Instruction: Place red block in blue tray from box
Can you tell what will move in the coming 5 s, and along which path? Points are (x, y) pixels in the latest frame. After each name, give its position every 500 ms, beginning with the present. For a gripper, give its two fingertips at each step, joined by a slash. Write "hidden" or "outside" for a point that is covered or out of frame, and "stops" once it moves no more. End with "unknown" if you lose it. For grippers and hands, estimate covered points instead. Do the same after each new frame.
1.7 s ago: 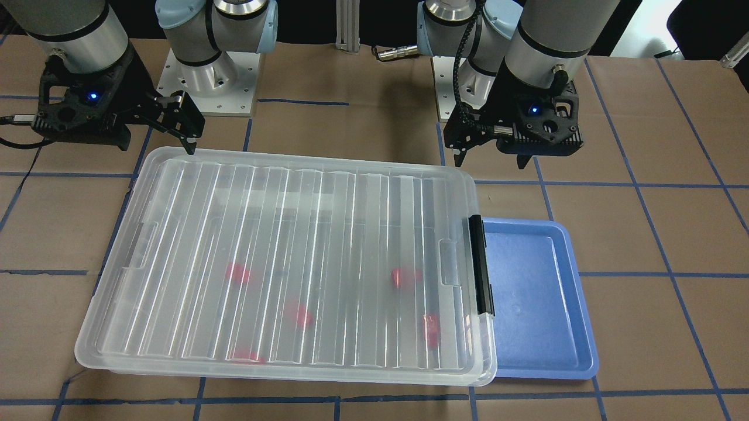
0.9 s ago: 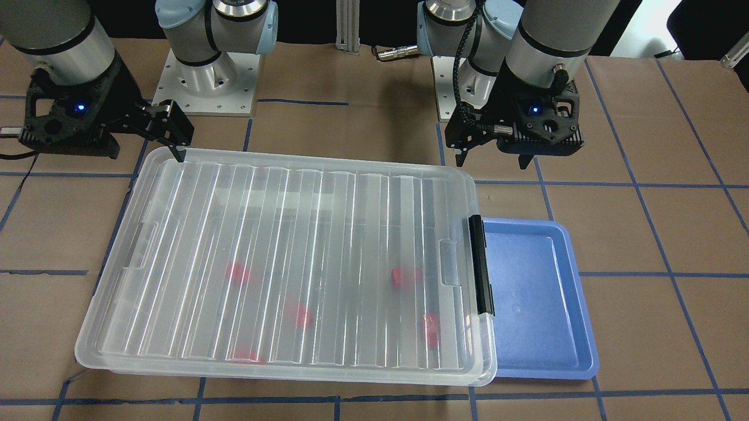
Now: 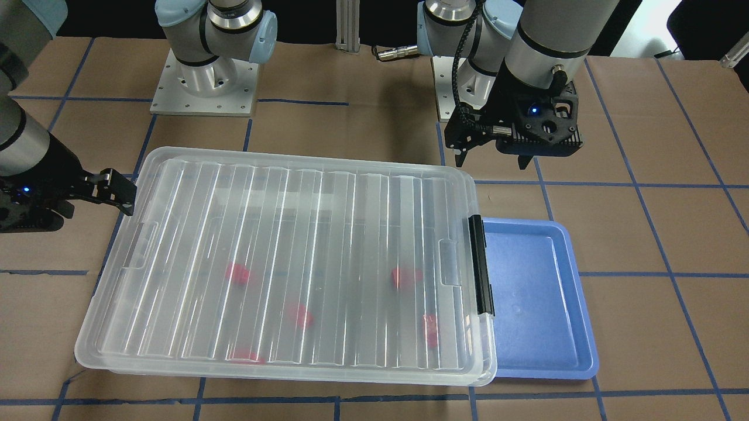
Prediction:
clear plastic box lid: (293, 267) (293, 267) (290, 266) (273, 265) (248, 264) (223, 263) (202, 261) (183, 258) (167, 256) stops
robot's left gripper: (517, 166)/(460, 164) (516, 169)/(459, 166) (510, 170)/(453, 163) (507, 181)/(455, 155) (497, 193)/(467, 149) (495, 212)/(484, 165) (463, 251)/(456, 204) (423, 285)/(421, 239) (414, 293)/(413, 250) (409, 301)/(408, 260) (407, 296)/(407, 274)
robot's right gripper: (130, 210)/(74, 212) (138, 215)/(86, 217) (140, 215)/(89, 217) (122, 212)/(70, 216) (100, 212)/(45, 216) (76, 207)/(19, 210) (51, 200)/outside (27, 206)/outside (14, 209)/outside (13, 198)/outside (65, 174)/(7, 168)

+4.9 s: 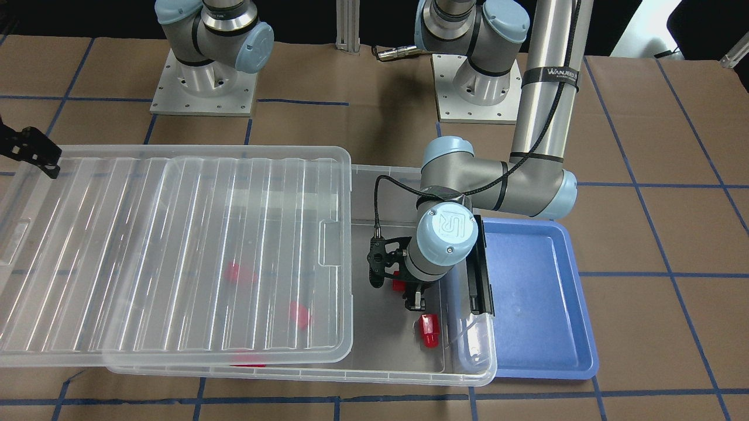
clear plastic box lid: (167, 256) (167, 256) (167, 256) (167, 256) (167, 256) (167, 256) (167, 256) (167, 256) (170, 257) (178, 261) (191, 266)
red block: (405, 282) (426, 259) (447, 236) (475, 251) (504, 267) (525, 280) stops
robot's left gripper: (407, 297)/(407, 272) (410, 288)/(410, 271) (449, 249)/(447, 231) (522, 241)/(519, 224) (530, 279)/(528, 263) (528, 291)/(526, 276) (524, 292)/(523, 275) (535, 296)/(531, 255) (537, 244)/(523, 195) (507, 192)/(484, 145) (530, 183)/(477, 155)
robot's right gripper: (55, 176)/outside (150, 168)/(94, 159) (201, 163)/(146, 154) (188, 166)/(132, 157) (91, 172)/(28, 165) (6, 177)/outside (1, 183)/outside outside (10, 182)/outside (28, 183)/outside (46, 186)/(4, 181)

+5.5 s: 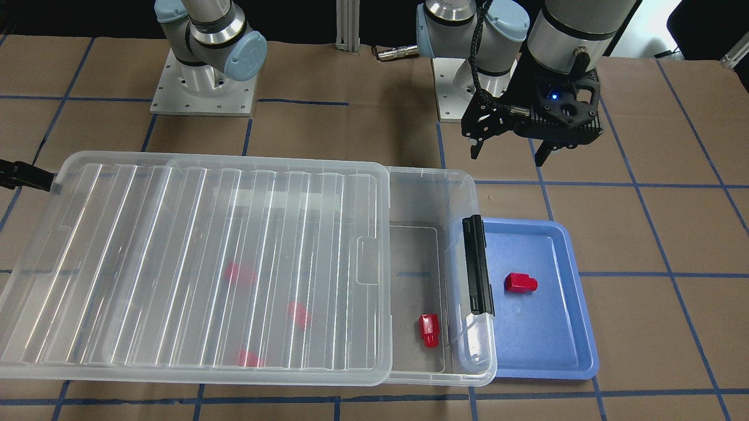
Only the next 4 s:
clear plastic box lid: (202, 270) (219, 274) (236, 277) (255, 279) (262, 280) (268, 280) stops
robot's left gripper: (533, 163)/(475, 156) (533, 154)/(476, 152) (539, 151)/(482, 150) stops
robot's right gripper: (57, 190)/(16, 184) (68, 192)/(25, 187) (88, 195)/(42, 193) (105, 194)/(58, 195) (117, 196)/(68, 198) (97, 193)/(43, 195) (83, 173)/(20, 171) (174, 165)/(112, 158) (190, 163)/(129, 155)

